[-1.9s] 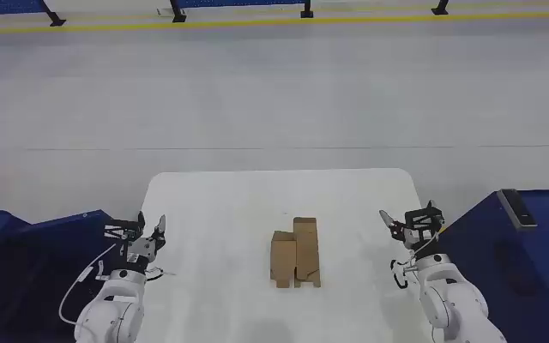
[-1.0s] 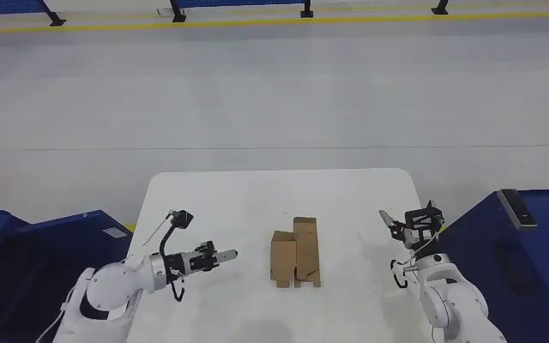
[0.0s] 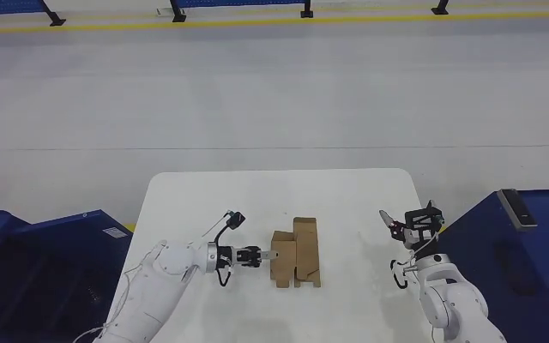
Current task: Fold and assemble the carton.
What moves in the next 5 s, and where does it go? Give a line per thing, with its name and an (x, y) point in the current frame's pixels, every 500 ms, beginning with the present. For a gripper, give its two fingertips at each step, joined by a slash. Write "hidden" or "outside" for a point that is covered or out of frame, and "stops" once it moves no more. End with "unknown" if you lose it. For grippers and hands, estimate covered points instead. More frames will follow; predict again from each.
brown cardboard carton: (296, 255) (297, 255) (298, 254) (298, 251) (301, 249) (304, 257) (307, 255) (310, 248) (313, 246) (305, 237) (290, 223)
robot's left gripper: (262, 256)/(277, 254) (273, 257)/(283, 254) (268, 252)/(277, 248) (281, 261)/(285, 258) (283, 252)/(283, 252) (285, 273)/(285, 273) (284, 265)/(284, 265) (292, 263)/(292, 263) (286, 261)/(285, 262) (246, 245)/(234, 238) (246, 245)/(234, 238)
robot's right gripper: (377, 213)/(429, 203) (377, 213)/(429, 203) (377, 213)/(429, 203) (377, 213)/(429, 203) (365, 223)/(402, 206) (355, 239)/(360, 236) (350, 241)/(353, 239) (333, 247)/(325, 248) (322, 250)/(322, 250) (323, 238)/(323, 238) (300, 234)/(300, 233)

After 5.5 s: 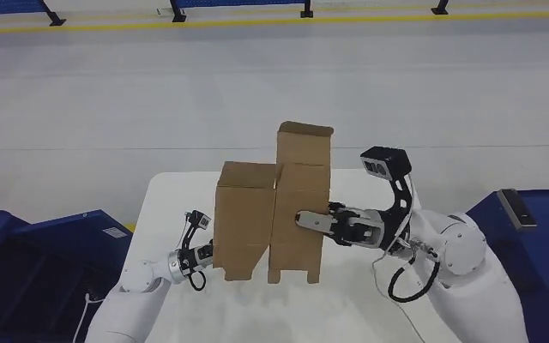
brown cardboard carton: (274, 209) (300, 193) (327, 157) (331, 188) (296, 214) (348, 177) (327, 200) (256, 257) (291, 177) (340, 228) (346, 225)
robot's right gripper: (295, 218)/(295, 217) (318, 211)/(318, 213) (321, 184)/(321, 184) (376, 175)/(374, 176) (303, 230)/(303, 229) (330, 206)/(330, 206) (344, 193)/(344, 192) (276, 239)/(276, 238) (308, 168)/(308, 168) (354, 234)/(353, 234) (367, 207)/(367, 206)

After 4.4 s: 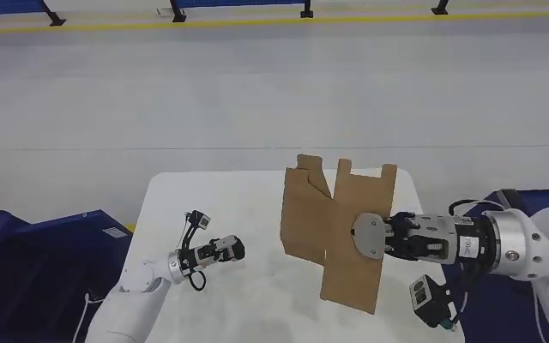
brown cardboard carton: (339, 229) (345, 226) (350, 221) (356, 216) (354, 200) (369, 191) (366, 180) (333, 190) (315, 205) (298, 220) (275, 241)
robot's left gripper: (246, 245)/(234, 238) (246, 245)/(234, 238) (246, 245)/(234, 238) (246, 245)/(234, 238) (246, 245)/(234, 238) (246, 245)/(234, 238) (246, 245)/(234, 238) (246, 245)/(234, 238) (246, 245)/(234, 237) (232, 230)/(208, 226) (261, 244)/(254, 245)
robot's right gripper: (351, 230)/(350, 230) (364, 208)/(364, 207) (344, 210)/(344, 209) (352, 215)/(352, 214) (330, 185)/(329, 185) (379, 200)/(379, 201) (359, 214)/(358, 214) (350, 196)/(349, 196) (347, 196)/(347, 196) (310, 221)/(310, 221) (286, 241)/(286, 241)

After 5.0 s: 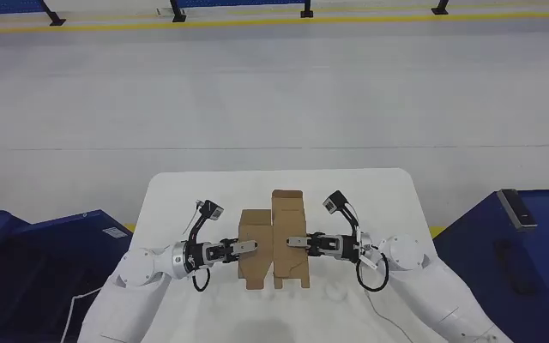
brown cardboard carton: (275, 241) (276, 237) (281, 248) (286, 253) (297, 235) (299, 229) (300, 232) (300, 238) (299, 243) (299, 241) (306, 233)
robot's left gripper: (261, 244)/(254, 245) (262, 245)/(262, 245) (270, 262)/(270, 262) (270, 266)/(270, 266) (259, 251)/(256, 261) (239, 223)/(259, 251) (267, 241)/(296, 285) (294, 265)/(317, 323) (296, 260)/(320, 316) (295, 255)/(321, 309) (286, 256)/(312, 307)
robot's right gripper: (286, 241)/(286, 241) (298, 224)/(295, 228) (316, 212)/(302, 227) (299, 219)/(299, 219) (310, 204)/(310, 204) (311, 206)/(311, 206) (307, 211)/(307, 211) (296, 221)/(296, 221) (292, 228)/(292, 228) (288, 233)/(288, 233) (309, 208)/(309, 208)

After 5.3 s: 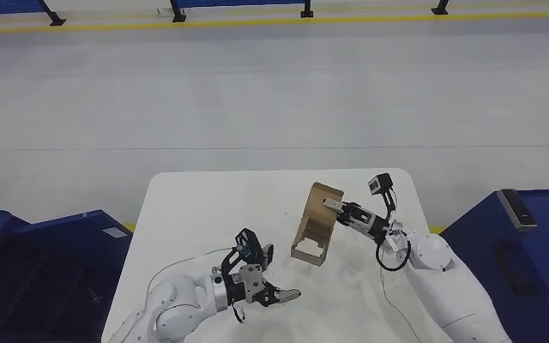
brown cardboard carton: (317, 225) (318, 211) (318, 219) (311, 229) (303, 239) (296, 238) (302, 245) (315, 255) (321, 259) (330, 265) (336, 267)
robot's left gripper: (277, 251)/(301, 299) (272, 239)/(301, 288) (256, 233)/(301, 275) (251, 226)/(302, 262) (268, 228)/(297, 247) (283, 237)/(284, 237) (286, 239)/(286, 240) (299, 249)/(299, 250) (292, 239)/(292, 239) (309, 256)/(309, 256) (313, 258)/(313, 257)
robot's right gripper: (322, 200)/(322, 200) (331, 186)/(331, 186) (326, 188)/(325, 189) (306, 206)/(306, 206) (302, 209)/(302, 210) (303, 206)/(296, 220) (376, 169)/(343, 209) (382, 166)/(346, 206) (403, 190)/(365, 237) (382, 216)/(359, 250) (364, 237)/(353, 260)

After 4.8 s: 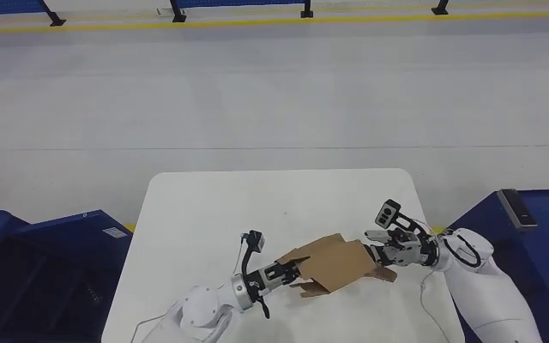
brown cardboard carton: (335, 265) (338, 270) (340, 275) (342, 275) (344, 253) (347, 241) (347, 240) (354, 230) (351, 238) (355, 242) (356, 247)
robot's left gripper: (312, 257)/(312, 257) (315, 262)/(315, 262) (320, 274)/(320, 274) (322, 278)/(322, 278) (320, 275)/(321, 275) (262, 230)/(263, 223) (240, 210)/(245, 215) (272, 237)/(287, 246) (279, 232)/(299, 239) (284, 238)/(308, 242) (277, 231)/(301, 234)
robot's right gripper: (367, 231)/(355, 256) (361, 250)/(352, 269) (359, 257)/(352, 268) (350, 261)/(345, 271) (345, 255)/(345, 255) (350, 229)/(350, 229) (350, 229)/(350, 229) (364, 223)/(364, 224) (357, 231)/(356, 231) (361, 235)/(361, 236) (363, 236)/(363, 237)

